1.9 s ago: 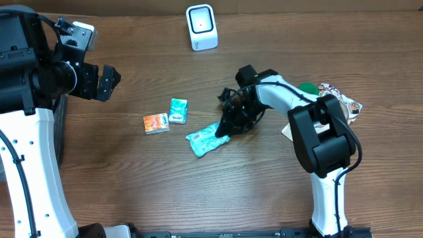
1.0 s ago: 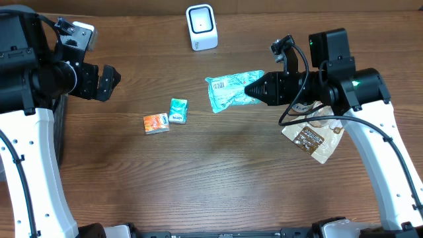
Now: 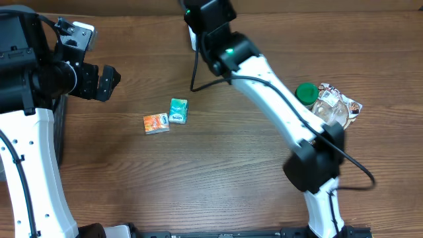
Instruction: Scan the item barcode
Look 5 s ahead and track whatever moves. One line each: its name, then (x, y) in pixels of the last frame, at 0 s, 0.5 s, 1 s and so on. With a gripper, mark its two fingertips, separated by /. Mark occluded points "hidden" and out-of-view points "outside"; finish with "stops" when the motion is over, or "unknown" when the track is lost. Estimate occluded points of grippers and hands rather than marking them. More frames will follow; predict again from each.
teal wipes pouch: hidden hidden (208, 11) (206, 13) (245, 42) (295, 77) (324, 105) (325, 121) stops
robot's right gripper: outside (208, 0)/outside (213, 8)/(214, 8) (211, 13)/(211, 12) (236, 11)/(236, 10) (312, 77)/(313, 78) (330, 99)/(342, 104) (315, 89)/(340, 100) (236, 71)/(253, 75) (172, 101)/(193, 102) (170, 111)/(192, 110)

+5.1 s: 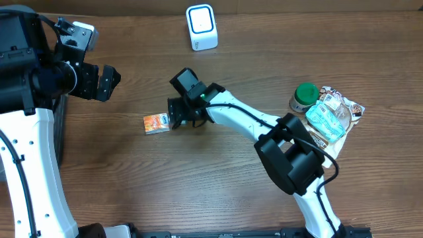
small teal tissue pack: (178, 111) (190, 113) (196, 114) (196, 117) (196, 120) (202, 127) (209, 135) (216, 143) (217, 144) (217, 144) (204, 136)
robot's right gripper: (172, 114)/(193, 112) (189, 120)/(210, 114) (189, 98)/(195, 97) (200, 93)/(201, 93) (188, 103)/(189, 104) (209, 135)/(211, 135) (220, 112)/(241, 111) (237, 141)/(238, 141) (233, 148)/(233, 148) (230, 153)/(230, 153) (214, 130)/(216, 130)

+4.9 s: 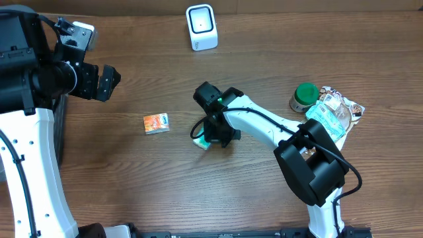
small teal tissue pack: (205, 137) (200, 134) (198, 135) (198, 135) (198, 134) (196, 135) (221, 93) (214, 90) (207, 87) (206, 124) hidden
robot's right gripper: (217, 138)/(218, 137) (203, 121)/(209, 119) (199, 121)/(221, 114) (201, 137)/(215, 134) (202, 138)/(210, 137) (204, 139)/(204, 139) (228, 100)/(229, 101) (246, 80)/(246, 81) (224, 87)/(224, 87) (215, 126)/(215, 126) outside

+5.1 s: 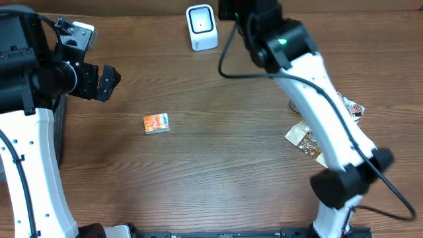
small teal tissue pack: hidden (201, 7) (201, 8) (200, 9) (202, 13) (271, 45) hidden (344, 122) hidden hidden (350, 127)
robot's right gripper: outside (213, 6)/(213, 6) (207, 16)/(207, 15) (208, 17)/(208, 17) (210, 28)/(211, 28) (286, 64)/(287, 65) (324, 111)/(325, 111) (326, 117)/(336, 122) (284, 86)/(302, 93) (180, 88)/(198, 87) (132, 119)/(147, 113)

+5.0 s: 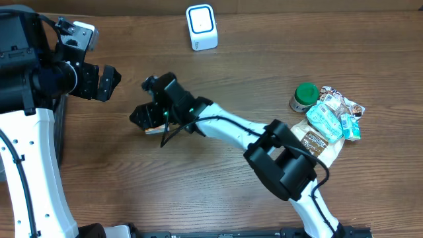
small orange tissue pack: (156, 124) hidden hidden (194, 115) (197, 122) (208, 135) (209, 136) (208, 135) (205, 131) (202, 128) (198, 127)
robot's right gripper: (132, 119)/(147, 113) (140, 137)/(156, 130) (180, 133)/(197, 128) (173, 98)/(185, 94) (175, 112)/(187, 110) (202, 129)/(216, 126) (221, 138)/(221, 138) (218, 142)/(218, 142) (201, 103)/(201, 103) (201, 113)/(201, 113) (207, 110)/(216, 109)

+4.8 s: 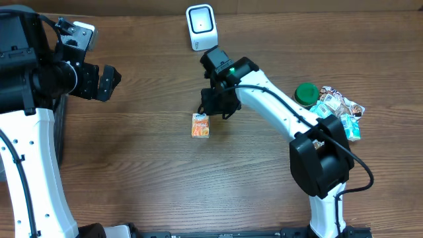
small orange tissue pack: (200, 126) (194, 130) (188, 134) (188, 134) (188, 134) (187, 131) (186, 128) (207, 90) (218, 80) (221, 72) (208, 31)
robot's right gripper: (206, 112)/(216, 111) (213, 114)/(215, 114) (193, 123)/(194, 123) (201, 112)/(211, 110) (194, 132)/(204, 130) (196, 135)/(200, 135) (195, 134)/(195, 134) (218, 92)/(218, 92) (238, 81)/(238, 81) (226, 102)/(226, 102) (216, 48)/(216, 48)

